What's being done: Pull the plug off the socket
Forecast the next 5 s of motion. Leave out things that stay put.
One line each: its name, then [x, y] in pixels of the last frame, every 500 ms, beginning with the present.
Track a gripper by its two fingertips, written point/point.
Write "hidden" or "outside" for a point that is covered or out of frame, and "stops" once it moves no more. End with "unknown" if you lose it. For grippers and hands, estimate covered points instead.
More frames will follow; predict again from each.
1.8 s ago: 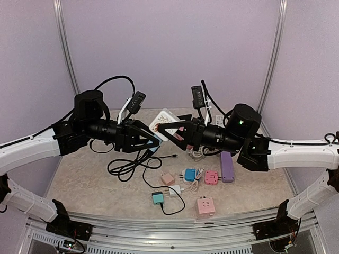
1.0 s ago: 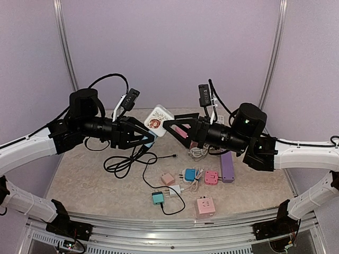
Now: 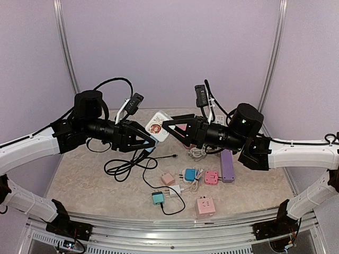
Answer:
robot's right gripper: [163, 124]/[165, 121] [169, 126]/[169, 124] [165, 128]/[168, 124] [162, 124]/[167, 119] [167, 123]/[170, 121] [169, 123]/[170, 123] [165, 124]/[168, 123] [158, 121]/[166, 118] [163, 121]/[169, 120] [170, 122]/[172, 123] [171, 122]/[173, 124]

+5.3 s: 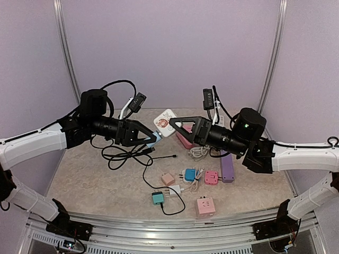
white cube socket: [167, 123] [165, 122] [164, 121] [170, 118] [183, 115] [183, 126] [174, 147] [163, 158] [158, 164] [156, 167] [155, 167]
light blue charger with black cable: [153, 139] [152, 138] [151, 137] [150, 136] [151, 136] [154, 145] [137, 161] [130, 168] [131, 172] [131, 175] [130, 177]
robot's left gripper: [156, 137]/[155, 138] [156, 136]/[154, 137] [154, 134]/[152, 135] [154, 134]/[153, 136] [154, 133]/[152, 135] [156, 139]/[159, 141] [134, 165]/[141, 164] [127, 170]/[135, 168] [130, 174]/[139, 173] [129, 174]/[142, 173] [125, 172]/[143, 171]
robot's right gripper: [172, 120]/[175, 121] [169, 120]/[175, 120] [164, 119]/[173, 117] [168, 119]/[174, 118] [186, 113]/[190, 115] [184, 124]/[193, 124] [169, 151]/[182, 147] [158, 161]/[170, 156] [154, 165]/[165, 159] [152, 168]/[163, 163] [149, 170]/[165, 162]

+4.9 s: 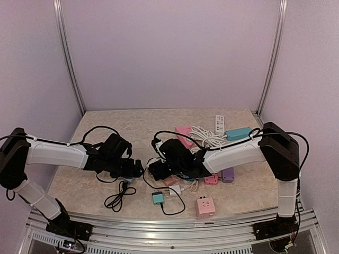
white cube socket: [155, 167] [155, 168] [155, 168] [155, 168] [155, 168] [155, 168] [154, 168] [153, 170] [151, 172] stops
pink triangular power strip: [186, 136] [186, 136] [186, 136] [186, 136] [185, 136] [184, 137] [159, 149] [156, 151] [155, 152] [154, 151] [154, 146]
white plug with coiled cord: [191, 138] [191, 138] hidden [191, 138] [190, 138] [189, 139] [164, 151] [161, 152] [159, 153] [158, 153] [158, 149]
purple power strip: [227, 166] [227, 166] [227, 166] [227, 166] [227, 166] [227, 166] [218, 175] [216, 176] stops
flat pink adapter: [211, 177] [211, 177] [211, 177] [211, 177] [211, 177] [211, 177] [205, 182] [204, 183] stops
robot's left gripper: [126, 173]/[144, 172] [117, 153]/[135, 150] [101, 116]/[117, 110] [104, 121]/[118, 115] [105, 123]/[119, 117] [110, 126]/[123, 119] [129, 127]/[140, 117] [133, 151]/[143, 141] [141, 156]/[148, 147] [147, 158]/[154, 150] [149, 157]/[155, 150]
robot's right gripper: [149, 169]/[165, 162] [154, 154]/[172, 145] [191, 128]/[206, 123] [195, 130]/[205, 124] [193, 137]/[199, 131] [192, 135]/[194, 134] [170, 142]/[171, 141] [164, 142]/[166, 141] stops

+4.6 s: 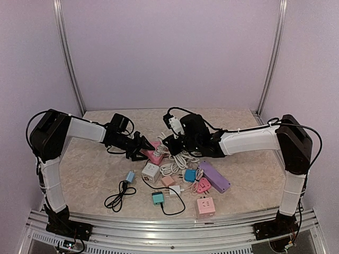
white cube socket: [151, 172] [150, 172] [148, 173] [140, 176] stops
light blue charger with black cable: [130, 177] [130, 177] [130, 177] [126, 176] [122, 176] stops
pink triangular power strip: [154, 151] [154, 144] [153, 137] [140, 130] [135, 127] [137, 128] [136, 129] [136, 129] stops
white plug with coiled cord: [158, 152] [158, 148] [157, 143] [144, 139] [138, 138] [139, 139] stops
teal power strip: hidden hidden [210, 151] [203, 152] [197, 155] stops
purple power strip: [214, 177] [213, 177] [212, 176] [198, 170] [191, 167] stops
robot's left gripper: [147, 158]/[155, 150] [150, 155]/[155, 149] [147, 141]/[151, 138] [131, 131]/[136, 129] [130, 131]/[135, 130] stops
robot's right gripper: [163, 142]/[164, 141] [162, 142]/[164, 141] [162, 137]/[170, 134] [153, 131]/[162, 126] [133, 139]/[140, 136] [136, 140]/[143, 137] [142, 141]/[147, 139] [140, 141]/[144, 139] [141, 142]/[146, 139] [139, 143]/[144, 140] [140, 143]/[148, 139]

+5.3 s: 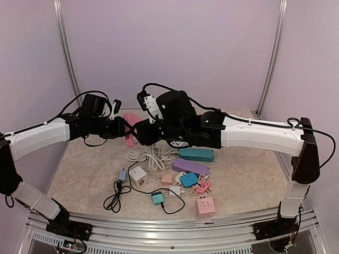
pink triangular power strip: [133, 128] [133, 128] [134, 128] [133, 128] [134, 126] [138, 125] [142, 124] [141, 124] [140, 124] [145, 124] [144, 123]
white plug with coiled cord: [136, 139] hidden hidden [137, 137] [138, 136] [141, 136] [144, 135] [144, 135] [142, 134] [146, 135] [145, 134]
robot's left gripper: [128, 131]/[133, 129] [129, 131]/[134, 130] [129, 132]/[134, 130] [129, 130]/[133, 129] [131, 128]/[135, 127] [132, 127]/[137, 126] [137, 127]/[141, 126] [136, 126]/[140, 126] [135, 126]/[139, 125] [139, 126]/[142, 125] [138, 123]/[142, 122]
robot's right gripper: [131, 131]/[143, 126] [129, 143]/[139, 139] [134, 138]/[143, 135] [140, 145]/[149, 141] [142, 143]/[147, 140] [143, 143]/[146, 142] [146, 143]/[149, 142] [146, 143]/[149, 142] [146, 142]/[149, 141] [149, 142]/[151, 141] [148, 139]/[151, 138]

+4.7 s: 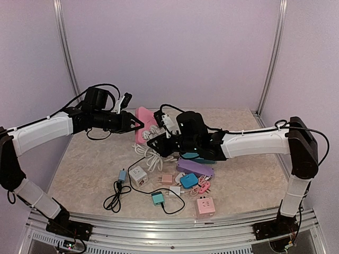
pink triangular power strip: [145, 124] [143, 122] [145, 126] [145, 124] [144, 123] [140, 121] [136, 119] [132, 118] [130, 117] [133, 115] [134, 115]
white plug with coiled cord: [146, 135] [145, 133] [147, 137] [147, 135] [147, 134] [147, 134] [150, 135] [166, 134] [182, 138] [185, 143] hidden
purple power strip: [195, 168] [195, 169] [196, 170] [197, 170] [197, 170] [194, 169] [193, 168] [187, 166] [184, 165] stops
bright blue adapter: [189, 181] [189, 181] [189, 182] [189, 182] [189, 183] [189, 183] [189, 183] [189, 183] [189, 183] [190, 188] [190, 190]
robot's left gripper: [139, 126]/[143, 125] [138, 122]/[142, 121] [139, 128]/[143, 127] [140, 125]/[143, 124] [139, 125]/[142, 124] [134, 124]/[138, 123] [128, 122]/[132, 120] [123, 120]/[127, 118] [124, 121]/[128, 118] [126, 118]/[129, 116] [127, 118]/[130, 117]
robot's right gripper: [149, 142]/[151, 141] [147, 140]/[150, 138] [149, 145]/[152, 144] [150, 143]/[153, 142] [150, 143]/[153, 141] [149, 144]/[151, 143] [152, 145]/[155, 144] [169, 139]/[172, 138] [182, 146]/[185, 145] [183, 148]/[186, 148] [179, 151]/[190, 152]

